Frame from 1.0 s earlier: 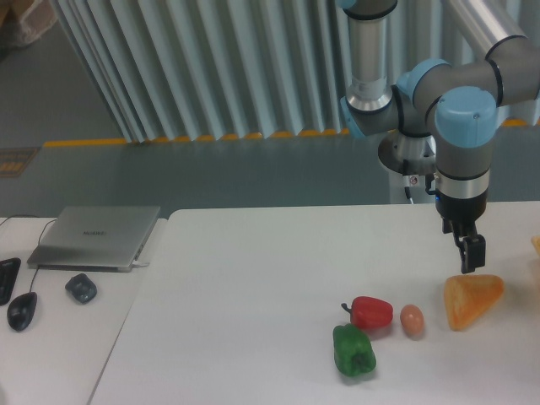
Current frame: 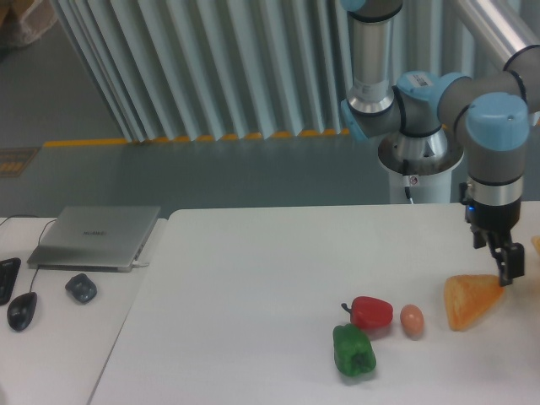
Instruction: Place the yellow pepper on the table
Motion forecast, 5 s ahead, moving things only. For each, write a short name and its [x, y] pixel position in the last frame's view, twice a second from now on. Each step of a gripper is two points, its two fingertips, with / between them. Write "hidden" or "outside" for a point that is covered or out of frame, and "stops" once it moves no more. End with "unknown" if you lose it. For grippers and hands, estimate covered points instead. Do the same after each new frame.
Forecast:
gripper: [508, 283]/[483, 249] [536, 293]/[509, 259] outside outside outside outside outside outside outside outside outside

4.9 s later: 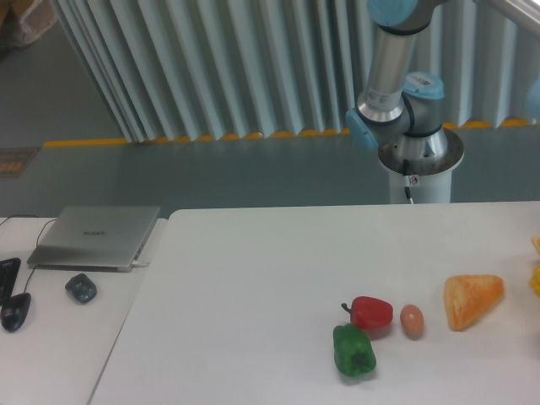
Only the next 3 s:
yellow bell pepper: [538, 280] [470, 291] [416, 290] [404, 277] [397, 277] stops
gripper: outside [473, 299]/[462, 284] [422, 296]/[417, 281] [410, 279]/[406, 264] [400, 283]/[397, 266] [403, 291]/[395, 254] [426, 293]/[414, 259]

